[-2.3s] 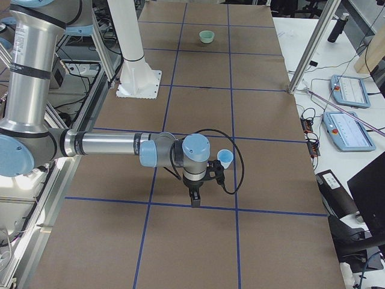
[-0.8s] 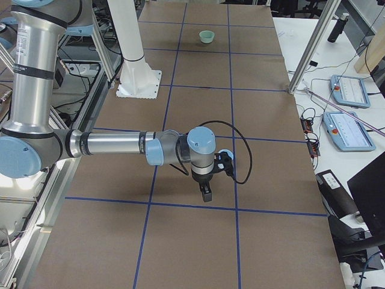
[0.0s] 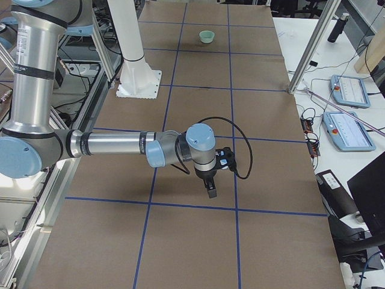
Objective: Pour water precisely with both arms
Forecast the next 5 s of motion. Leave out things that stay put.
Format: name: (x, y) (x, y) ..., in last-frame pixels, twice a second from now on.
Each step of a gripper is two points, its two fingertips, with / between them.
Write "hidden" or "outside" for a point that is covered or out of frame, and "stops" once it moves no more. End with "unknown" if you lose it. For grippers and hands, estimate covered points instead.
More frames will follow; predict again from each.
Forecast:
pale green bowl: (206, 37) (206, 37) (206, 37) (206, 37) (206, 37) (208, 37) (211, 38) (212, 50) (210, 65) (209, 73) (208, 80)
robot's left gripper: outside/(219, 2) (219, 9)/(216, 13) (214, 22)/(212, 27) (210, 29)/(207, 33) (208, 33)/(207, 35) (207, 34)/(207, 34) (212, 32)/(211, 32) (213, 44)/(213, 44) (211, 69)/(211, 69) (210, 78)/(210, 78) (211, 79)/(210, 81)

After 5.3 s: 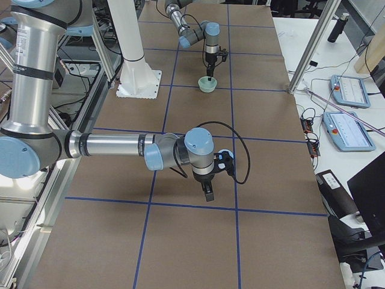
robot's left gripper: (213, 75)/(211, 80) (223, 57)/(221, 63) (229, 31)/(224, 37) (229, 2)/(224, 8) outside stops
robot's right gripper: (204, 177)/(209, 197) (205, 175)/(211, 194) (209, 160)/(212, 179) (210, 139)/(212, 157) (214, 128)/(214, 144) (214, 127)/(210, 140) (215, 136)/(208, 147) (219, 146)/(210, 156) (224, 149)/(215, 160) (225, 154)/(216, 164) (227, 157)/(218, 167)

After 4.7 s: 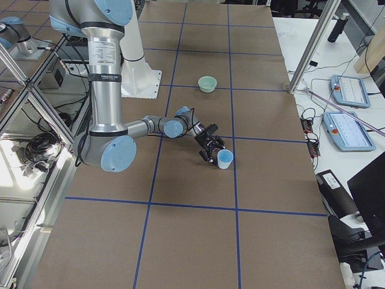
light blue cup: (225, 159) (225, 159) (225, 160) (226, 161) (229, 161) (230, 149) (231, 133) (232, 116) (221, 101) (210, 94) (200, 88)
robot's right gripper: (226, 155)/(217, 165) (228, 158)/(219, 168) (231, 160)/(221, 170) (232, 162)/(224, 170) (235, 162)/(228, 170) (238, 155)/(231, 162) (240, 136)/(236, 145) (235, 116)/(235, 125) (223, 99)/(226, 106) (206, 89)/(213, 94) (198, 86)/(206, 90)

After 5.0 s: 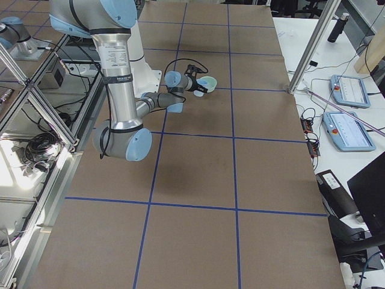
light blue cup: (200, 88) (203, 85) (204, 84) (204, 84) (204, 84) (204, 84) (204, 83) (204, 82) (204, 80) (203, 79) (204, 76)
robot's right gripper: (198, 86)/(206, 90) (200, 82)/(209, 85) (201, 83)/(210, 85) (201, 83)/(210, 85) (200, 84)/(209, 86) (200, 82)/(209, 84) (200, 83)/(209, 85) (200, 82)/(209, 84) (200, 82)/(209, 84) (200, 81)/(209, 83) (201, 77)/(210, 79)

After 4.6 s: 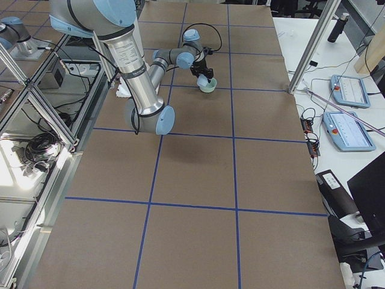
light blue cup: (203, 79) (205, 76) (207, 74) (219, 77) (229, 84) (231, 105) (234, 126) (235, 145) (234, 156) (232, 160) (229, 160)
robot's right gripper: (200, 80)/(209, 82) (202, 76)/(211, 78) (205, 72)/(214, 76) (218, 73)/(224, 79) (230, 83)/(234, 90) (235, 99)/(238, 107) (237, 117)/(239, 126) (238, 147)/(238, 158) (237, 159)/(236, 170) (237, 160)/(236, 171) (233, 158)/(233, 168)

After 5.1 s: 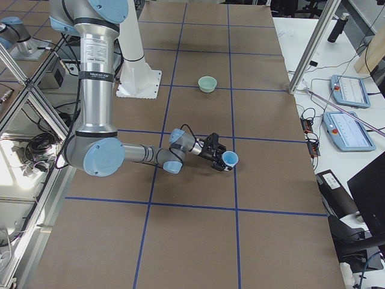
robot's left gripper: outside outside outside outside outside outside outside outside outside/(223, 0) (228, 9)/(228, 13) (229, 22)/(229, 27)
robot's right gripper: (233, 157)/(232, 168) (231, 155)/(231, 169) (234, 151)/(233, 165) (235, 146)/(235, 160) (236, 134)/(237, 148) (240, 133)/(244, 148) (246, 140)/(251, 156) (243, 155)/(249, 172) (232, 176)/(241, 195) (215, 193)/(223, 214) (209, 194)/(215, 215)

